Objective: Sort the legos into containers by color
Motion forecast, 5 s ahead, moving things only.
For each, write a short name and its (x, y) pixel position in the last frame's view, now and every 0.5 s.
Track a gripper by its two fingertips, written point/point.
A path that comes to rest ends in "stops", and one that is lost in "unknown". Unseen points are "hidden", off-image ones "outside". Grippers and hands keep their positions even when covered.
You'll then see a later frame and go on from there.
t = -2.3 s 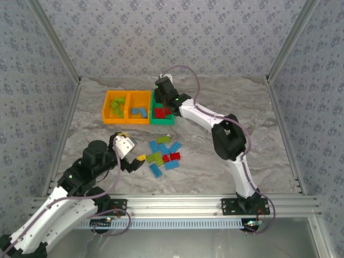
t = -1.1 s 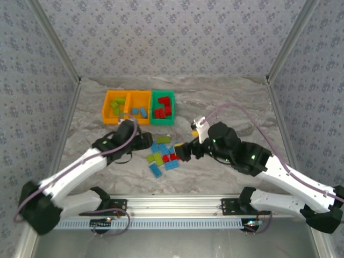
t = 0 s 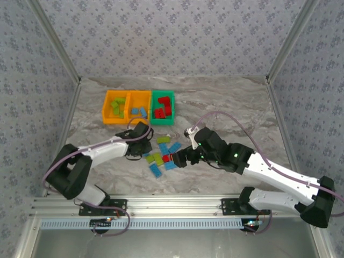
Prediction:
blue lego brick: (147, 152) hidden hidden hidden hidden (139, 106) stops
blue lego brick: (175, 147) (175, 147) (175, 147) (175, 147) (175, 147) (175, 147) (176, 147) hidden hidden (142, 102) (142, 102)
robot's left gripper: (143, 149)/(146, 148) (131, 101)/(134, 100) (131, 93)/(139, 90) (141, 121)/(154, 126) (145, 161)/(150, 180) (147, 163)/(150, 185) (145, 161)/(149, 183) (128, 143)/(142, 161) (110, 133)/(130, 142) (109, 134)/(129, 140) (124, 148)/(141, 143)
robot's right gripper: (174, 155)/(191, 146) (173, 153)/(190, 144) (176, 150)/(194, 143) (177, 150)/(196, 146) (170, 145)/(188, 148) (169, 143)/(180, 146) (175, 142)/(180, 145) (174, 117)/(180, 118) (137, 95)/(144, 94) (135, 97)/(147, 94) (157, 126)/(172, 115)

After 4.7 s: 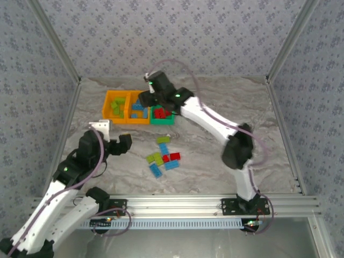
robot's left gripper: (109, 135)/(128, 135) (138, 154)/(153, 150) (143, 160)/(152, 157) (139, 163)/(149, 160) (137, 161)/(143, 159) (131, 154)/(145, 149) (135, 157)/(145, 154) (134, 147)/(141, 145) (113, 108)/(120, 103) (113, 106)/(123, 99) (127, 141)/(142, 151)
robot's right gripper: (142, 98)/(155, 94) (167, 155)/(182, 142) (171, 156)/(187, 144) (168, 155)/(185, 144) (162, 161)/(177, 149) (161, 162)/(176, 150) (160, 163)/(176, 150) (160, 163)/(176, 150) (163, 154)/(180, 142) (174, 146)/(193, 140) (160, 139)/(178, 136)

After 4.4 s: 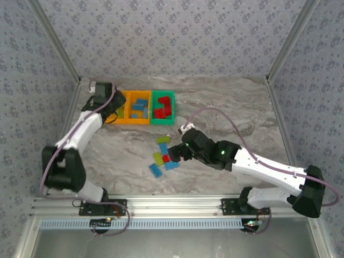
green lego brick: (163, 140) hidden hidden hidden hidden hidden hidden hidden (112, 112) stops
robot's left gripper: (111, 105)/(120, 98) (125, 135)/(139, 140) (134, 150)/(147, 165) (126, 144)/(141, 157) (94, 139)/(116, 138) (88, 140)/(109, 136) (88, 140)/(110, 137) (105, 142)/(125, 138) (150, 148)/(167, 146) (157, 149)/(167, 148) (155, 147)/(161, 146)
robot's right gripper: (172, 149)/(191, 141) (165, 141)/(183, 137) (155, 142)/(172, 139) (155, 139)/(165, 137) (122, 111)/(132, 107) (115, 108)/(122, 102) (115, 109)/(126, 99) (140, 115)/(156, 103) (176, 161)/(194, 152) (180, 161)/(198, 152) (176, 161)/(194, 153)

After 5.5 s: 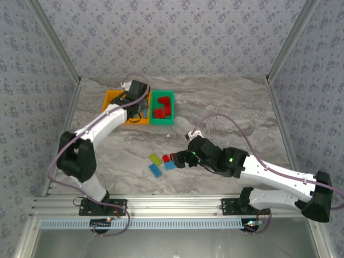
red lego brick: (175, 156) (175, 156) (175, 156) hidden hidden hidden hidden (164, 102) stops
robot's left gripper: (134, 104)/(140, 102) (132, 100)/(142, 97) (139, 120)/(152, 128) (144, 144)/(154, 161) (143, 145)/(154, 163) (147, 150)/(155, 170) (129, 138)/(145, 150) (124, 140)/(142, 145) (153, 154)/(169, 159) (159, 154)/(169, 160) (158, 154)/(165, 159)
robot's right gripper: (176, 156)/(195, 149) (181, 157)/(201, 152) (177, 156)/(196, 155) (171, 155)/(186, 155) (168, 155)/(177, 155) (170, 141)/(179, 141) (154, 102)/(164, 101) (157, 106)/(172, 103) (183, 153)/(200, 143) (189, 161)/(207, 151) (189, 161)/(207, 152)

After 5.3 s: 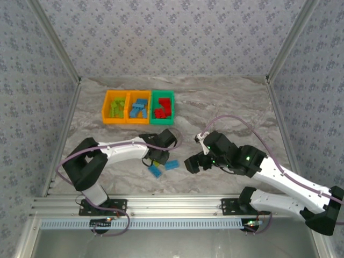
green lego brick: (154, 160) (154, 160) (154, 160) (154, 160) (154, 160) (154, 160) (154, 161) hidden (117, 106) stops
robot's left gripper: (158, 155)/(163, 158) (159, 124)/(163, 125) (152, 97)/(163, 99) (153, 127)/(167, 126) (142, 160)/(156, 154) (150, 162)/(158, 158) (151, 153)/(156, 151) (119, 104)/(123, 102) (111, 102)/(121, 97) (139, 116)/(150, 119) (136, 154)/(143, 170)
robot's right gripper: (188, 162)/(205, 152) (187, 158)/(205, 149) (187, 156)/(205, 147) (185, 155)/(203, 146) (183, 157)/(201, 148) (184, 164)/(201, 154) (177, 164)/(194, 153) (177, 161)/(194, 150) (180, 158)/(197, 148) (175, 158)/(195, 155) (164, 164)/(183, 160)

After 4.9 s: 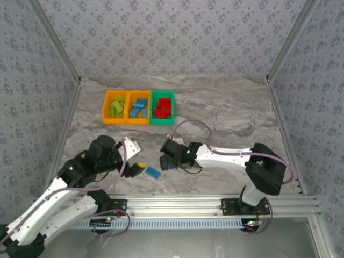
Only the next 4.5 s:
blue lego brick: (171, 165) hidden hidden hidden hidden (140, 111) stops
robot's left gripper: (136, 149)/(144, 164) (135, 162)/(140, 181) (126, 149)/(137, 168) (111, 141)/(129, 155) (110, 141)/(128, 154) (113, 135)/(132, 137) (142, 169)/(156, 161) (146, 177)/(157, 169) (148, 173)/(153, 169) (128, 123)/(132, 119)
robot's right gripper: (166, 163)/(185, 160) (166, 164)/(177, 162) (152, 139)/(163, 136) (133, 104)/(143, 99) (132, 106)/(144, 99) (153, 129)/(168, 116) (182, 161)/(199, 147) (181, 161)/(199, 147) (176, 174)/(190, 158) (175, 165)/(190, 149)

